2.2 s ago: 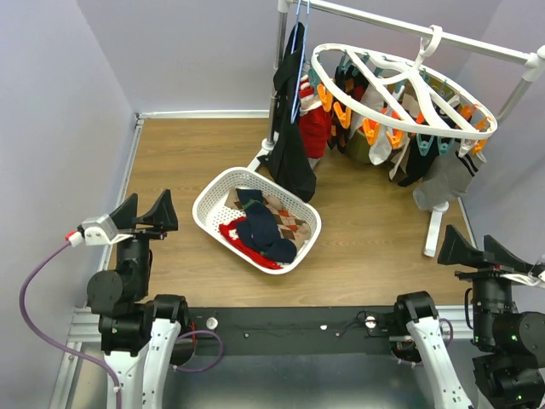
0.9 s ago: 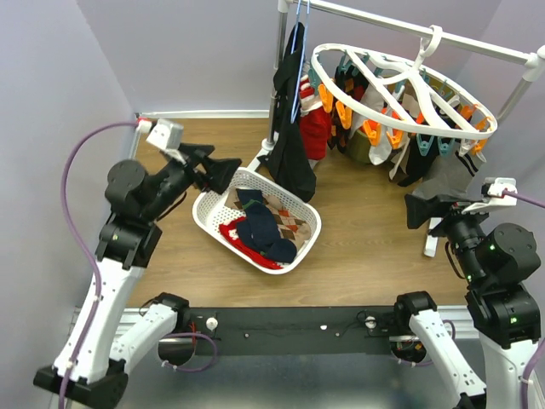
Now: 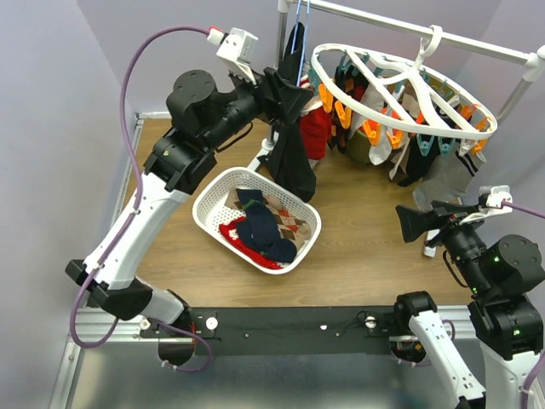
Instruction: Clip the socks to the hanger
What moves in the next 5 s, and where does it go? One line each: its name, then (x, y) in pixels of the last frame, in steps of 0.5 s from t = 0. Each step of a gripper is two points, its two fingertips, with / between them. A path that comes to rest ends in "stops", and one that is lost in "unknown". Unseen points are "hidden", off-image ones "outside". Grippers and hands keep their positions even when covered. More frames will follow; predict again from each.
navy sock with gold buckle pattern: (260, 218) (260, 218) (260, 218) (260, 218) (260, 218) (260, 218) (260, 218) (260, 218) (267, 223) (276, 230) (285, 236)
navy sock with green trim: (266, 243) (266, 243) (266, 243) (266, 243) (266, 243) (266, 243) (266, 243) (266, 243) (272, 246) (281, 251) (289, 255)
white perforated basket: (257, 220) (257, 220) (257, 220) (257, 220) (257, 220) (257, 220) (257, 220) (257, 220) (260, 222) (264, 224) (268, 227)
robot's left gripper: (290, 81)/(311, 90) (307, 85)/(326, 91) (312, 86)/(331, 91) (315, 86)/(333, 91) (322, 85)/(332, 87) (326, 89)/(331, 90) (324, 95)/(329, 96) stops
robot's right gripper: (400, 204)/(432, 200) (400, 206)/(431, 202) (398, 208)/(429, 203) (392, 207)/(422, 201) (382, 208)/(409, 200) (352, 228)/(371, 219) (335, 235)/(352, 230) (297, 233)/(315, 221) (259, 225)/(271, 215) (266, 234)/(267, 233) (289, 253)/(297, 244)

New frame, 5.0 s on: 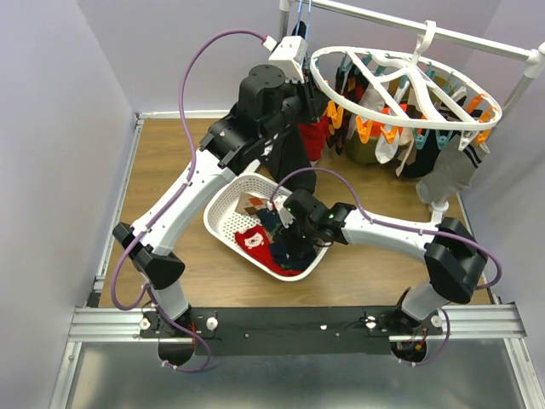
navy sock with gold buckle pattern: (285, 236) (287, 238) (289, 237) (293, 234) (297, 230) (296, 228) (294, 226) (295, 231) (296, 238) stops
robot's left gripper: (324, 97)/(329, 98) (324, 99)/(329, 99) (324, 99)/(329, 100) (324, 100)/(328, 101) (323, 103)/(328, 104) (323, 104)/(327, 105) (323, 109)/(327, 110) (323, 111)/(328, 111) stops
robot's right gripper: (289, 253)/(297, 244) (255, 223)/(266, 212) (260, 211)/(263, 210) (276, 204)/(276, 204) (290, 189)/(290, 189) (274, 169)/(274, 169) (313, 225)/(313, 225) (294, 221)/(311, 211) (263, 232)/(273, 214) (268, 213)/(268, 213) (283, 230)/(285, 229)

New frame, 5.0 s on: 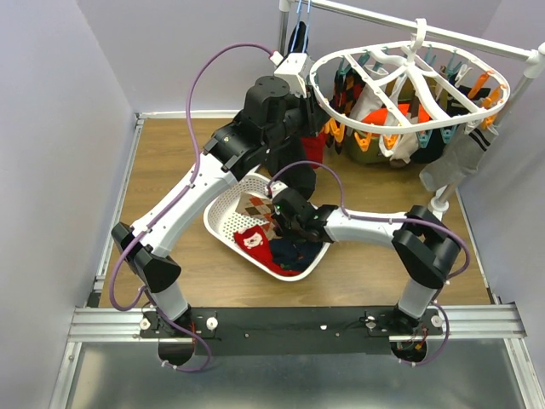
navy sock with gold buckle pattern: (300, 239) (301, 242) (301, 244) (299, 242) (297, 242) (295, 241) (292, 239) (292, 239) (292, 236) (293, 233) (302, 216)
robot's right gripper: (283, 230)/(285, 229) (282, 246)/(292, 233) (284, 245)/(292, 232) (287, 241)/(287, 241) (269, 207)/(270, 206) (261, 231)/(273, 221) (257, 222)/(265, 214) (262, 223)/(264, 221) (265, 218)/(268, 215) (268, 229)/(268, 229) (292, 194)/(292, 194)

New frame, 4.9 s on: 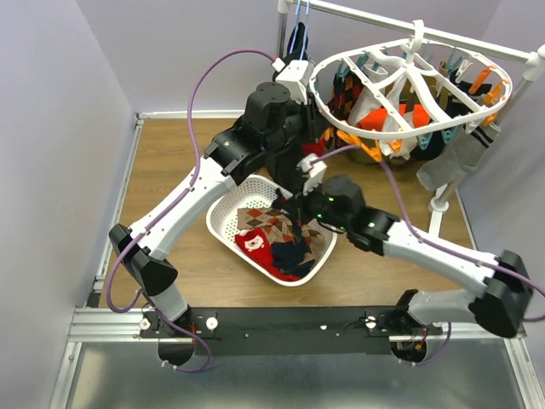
navy sock with gold buckle pattern: (295, 221) (319, 206) (326, 196) (325, 189) (326, 182) (323, 177) (321, 177) (322, 175) (319, 165) (317, 155) (316, 145)
white round clip hanger: (410, 88) (410, 88) (410, 89) (410, 89) (407, 87) (408, 87) (409, 87) (406, 87) (400, 86) (398, 86) (394, 88)
robot's left gripper: (323, 121)/(327, 122) (324, 119)/(328, 120) (324, 122)/(328, 123) (324, 123)/(328, 124) (324, 122)/(329, 123) (324, 124)/(328, 125) (324, 125)/(329, 126) (321, 124)/(330, 126) (313, 125)/(333, 130) (286, 118)/(310, 123) (301, 121)/(324, 127)
robot's right gripper: (281, 204)/(281, 204) (315, 176)/(315, 176) (323, 168)/(323, 168) (323, 161)/(323, 161) (326, 153)/(326, 153) (323, 149)/(323, 149) (325, 147)/(325, 147) (325, 145)/(326, 145) (316, 142)/(329, 139) (313, 159)/(334, 152) (317, 167)/(339, 160)

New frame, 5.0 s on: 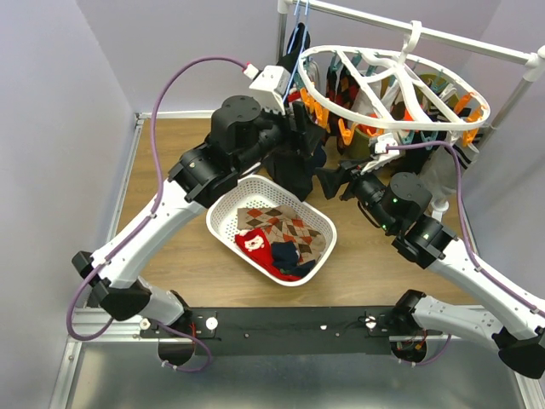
navy sock with green trim: (290, 260) (290, 260) (290, 260) (290, 260) (290, 260) (290, 260) (290, 260) (290, 260) (290, 252) (312, 204) (324, 187)
white round clip hanger: (394, 88) (395, 87) (396, 86) (396, 86) (400, 85) (404, 85) (408, 85) stops
robot's left gripper: (299, 123)/(323, 129) (308, 106)/(332, 112) (318, 106)/(338, 112) (323, 100)/(338, 105) (330, 107)/(335, 109) (329, 120)/(335, 122) stops
robot's right gripper: (317, 168)/(339, 160) (318, 166)/(340, 158) (319, 167)/(341, 159) (317, 169)/(338, 160) (310, 178)/(331, 168) (283, 228)/(296, 216) (278, 252)/(288, 244) (279, 249)/(283, 247) (284, 233)/(284, 233) (316, 190)/(316, 190) (333, 168)/(333, 168)

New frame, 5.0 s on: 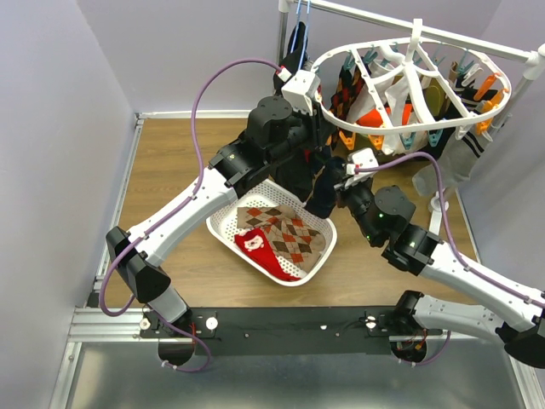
navy sock with gold buckle pattern: (318, 148) (316, 150) (315, 151) (315, 151) (315, 152) (309, 154) (305, 155) hidden hidden hidden hidden
navy sock with green trim: (324, 187) (323, 179) (322, 177) (324, 173) (328, 171) (321, 166) (317, 162) (317, 159) (316, 159) stops
white round clip hanger: (411, 86) (410, 87) (410, 86) (411, 85) (411, 84) (403, 87) (398, 87) stops
robot's left gripper: (328, 124)/(334, 126) (328, 128)/(333, 130) (327, 129)/(333, 131) (329, 129)/(334, 131) (329, 129)/(335, 131) (322, 127)/(341, 133) (311, 125)/(336, 132) (286, 112)/(314, 120) (316, 124)/(342, 137) (332, 123)/(359, 134) (336, 118)/(362, 127)
robot's right gripper: (333, 168)/(333, 168) (329, 159)/(329, 159) (329, 154)/(329, 154) (330, 149)/(330, 149) (331, 143)/(331, 143) (330, 144)/(330, 144) (320, 151)/(340, 142) (332, 168)/(357, 157) (334, 169)/(358, 159) (338, 179)/(362, 170) (341, 185)/(364, 177)

